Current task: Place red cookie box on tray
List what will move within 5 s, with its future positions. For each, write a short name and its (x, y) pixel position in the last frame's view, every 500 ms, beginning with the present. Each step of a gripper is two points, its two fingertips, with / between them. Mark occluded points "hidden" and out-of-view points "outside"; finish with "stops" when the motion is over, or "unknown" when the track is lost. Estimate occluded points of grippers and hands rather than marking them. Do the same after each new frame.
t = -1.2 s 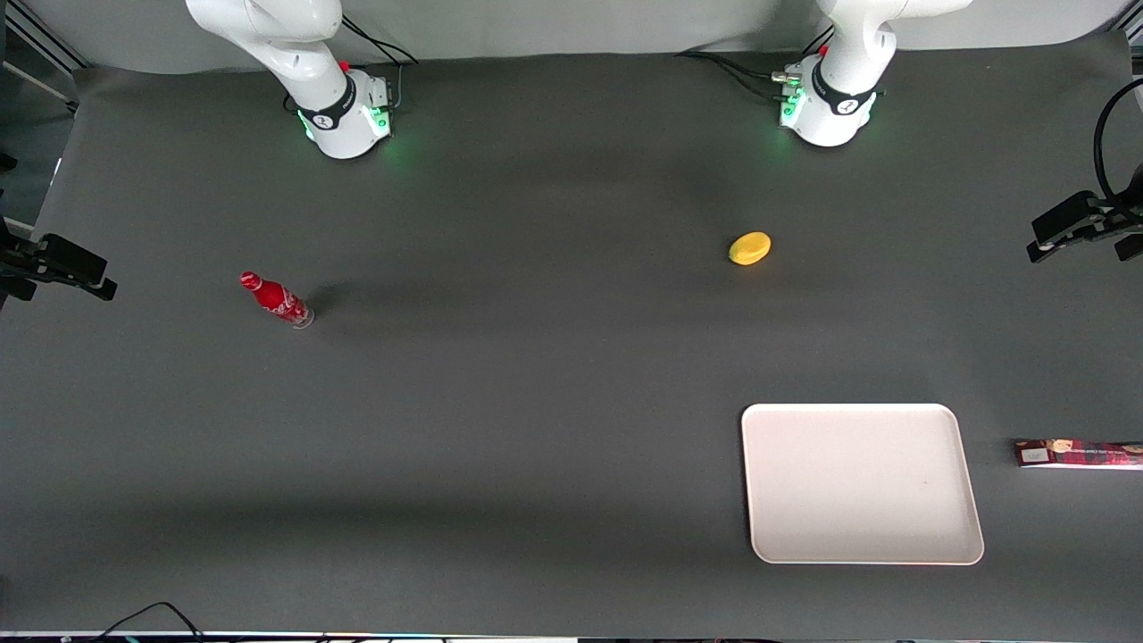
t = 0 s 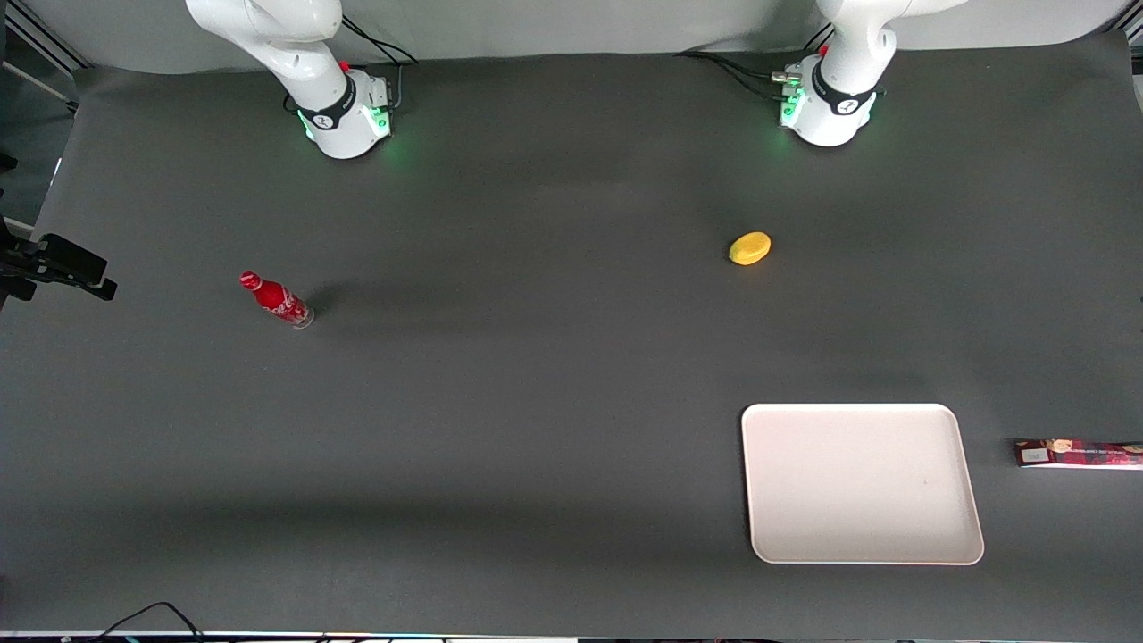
red cookie box: (1084, 454) (1084, 454) (1084, 454) (1084, 454) (1084, 454) (1086, 453) (1090, 453) (1101, 450) (1094, 448) (1058, 457) (986, 492)
gripper: outside outside (1141, 437)/outside (1123, 428)/outside (1095, 435)/(1118, 486) (1096, 452)/(1105, 472) (1098, 458)/(1100, 462) (1108, 443)/(1111, 447) (1106, 442)/(1111, 445) (1042, 465)/(1047, 466) (974, 497)/(978, 497)

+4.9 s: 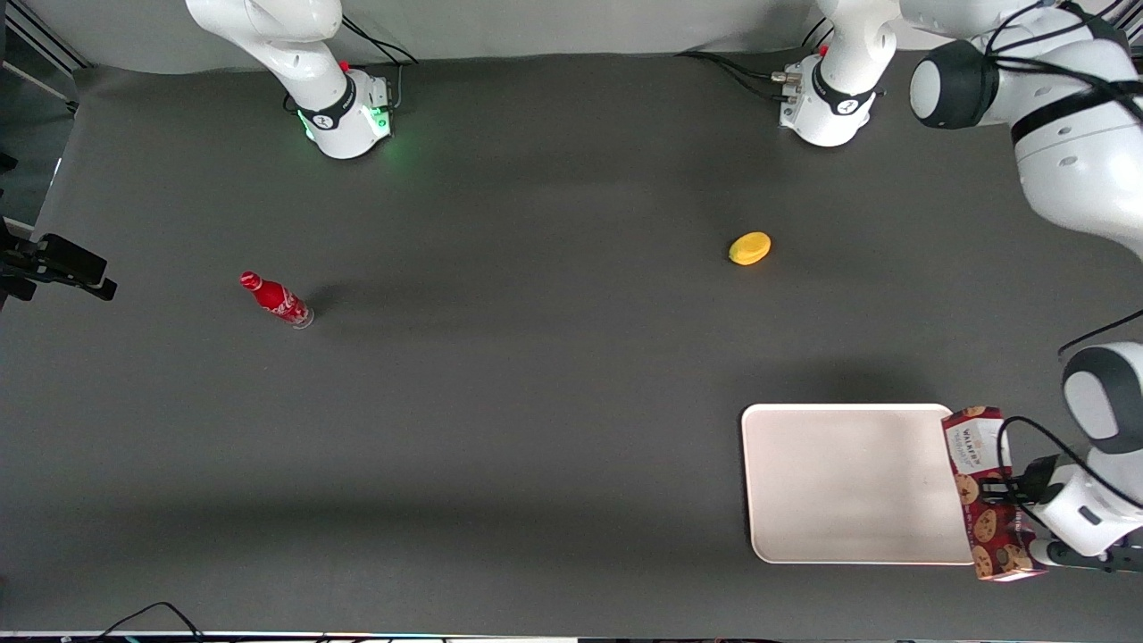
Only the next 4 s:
red cookie box: (991, 493) (955, 484) stops
gripper: (981, 497)/(986, 497) (951, 488)/(955, 488) (954, 493)/(958, 492) (947, 493)/(964, 492) (971, 490)/(1028, 487) (1018, 421)/(1084, 418) (1034, 302)/(1117, 306) (1032, 230)/(1117, 235) (1025, 222)/(1108, 227)

